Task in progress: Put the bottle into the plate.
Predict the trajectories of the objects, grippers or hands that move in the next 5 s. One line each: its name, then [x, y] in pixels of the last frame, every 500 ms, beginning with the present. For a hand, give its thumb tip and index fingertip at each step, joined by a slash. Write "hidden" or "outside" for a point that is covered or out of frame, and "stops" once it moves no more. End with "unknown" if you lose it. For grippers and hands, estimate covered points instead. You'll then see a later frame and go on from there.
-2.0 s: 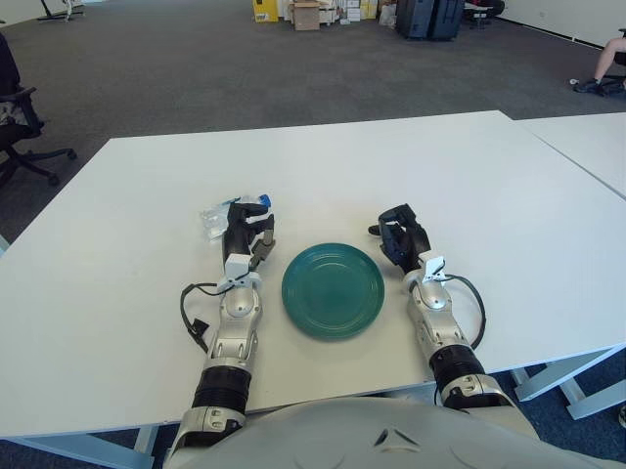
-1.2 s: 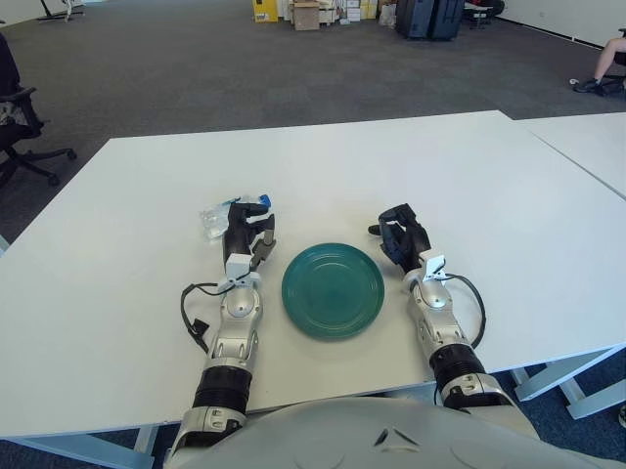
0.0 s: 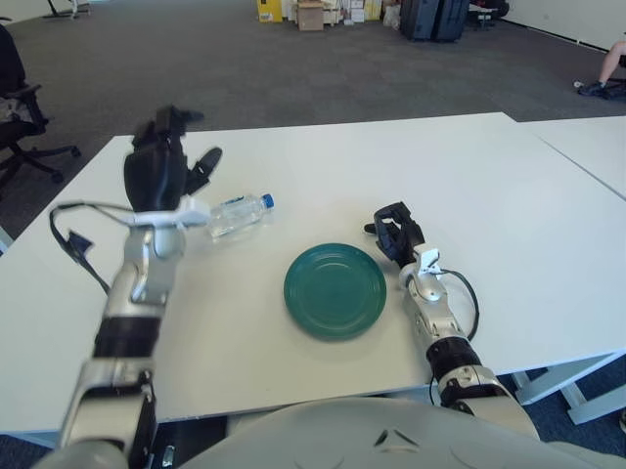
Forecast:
left robot hand: [219, 149]/[202, 115] [221, 154]/[202, 102] [233, 156]/[216, 105] [246, 197]/[241, 160] [246, 197]/[240, 167] [248, 195]/[245, 164] [249, 202]/[247, 170] [251, 211]/[248, 178] [252, 218]/[249, 185] [253, 223]/[249, 191] [253, 225]/[249, 194]

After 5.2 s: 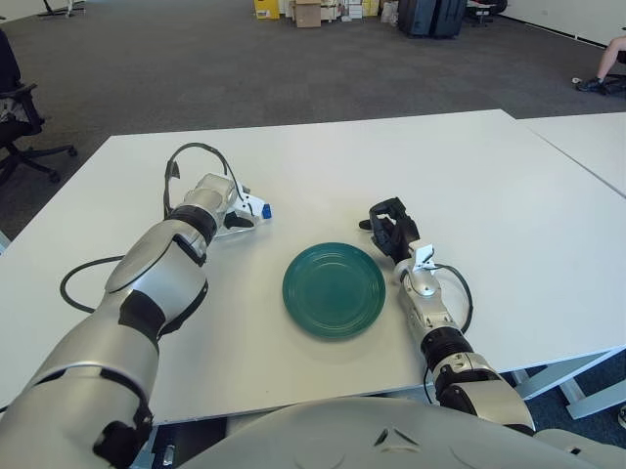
clear plastic bottle with blue cap: [236, 216] [233, 214] [229, 212] [227, 212] [228, 212] [230, 212] [233, 213] [237, 214] [236, 212] [245, 206] [268, 192]
left robot hand: [253, 225]/[248, 194] [252, 223]/[246, 195] [246, 225]/[243, 194] [242, 226]/[241, 193] [242, 227]/[243, 193] [242, 227]/[246, 193] [243, 228]/[249, 193] [246, 228]/[253, 193] [246, 227]/[252, 193] [253, 221]/[261, 188] [273, 209]/[284, 174]

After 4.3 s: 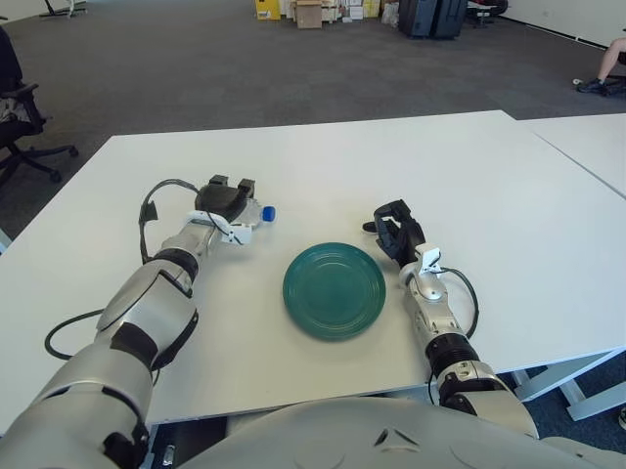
clear plastic bottle with blue cap: [236, 211] [259, 198] [282, 184] [305, 171] [331, 198] [334, 252] [343, 264] [335, 267] [334, 265] [329, 257] [335, 267]
left robot hand: [246, 226]/[251, 193] [265, 214]/[275, 180] [285, 202]/[298, 166] [304, 191]/[321, 152] [323, 219]/[352, 182] [322, 267]/[357, 241] [331, 280]/[370, 256] [322, 280]/[360, 261] [321, 279]/[359, 260] [317, 270]/[353, 250] [327, 283]/[361, 261]

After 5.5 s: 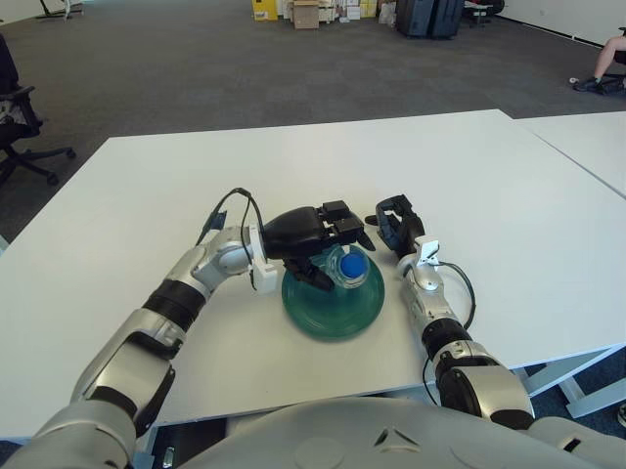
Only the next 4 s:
clear plastic bottle with blue cap: [346, 267] [368, 303] [383, 316] [392, 334] [392, 339] stops
green plate: [334, 291] [335, 296] [342, 294] [348, 285] [348, 279] stops
left robot hand: [333, 288]/[375, 250] [322, 297]/[379, 243] [320, 295]/[379, 241] [323, 291]/[378, 233] [314, 208]/[335, 153] [305, 181]/[322, 134] [296, 174]/[317, 135] [291, 169]/[305, 135] [286, 164]/[292, 135]

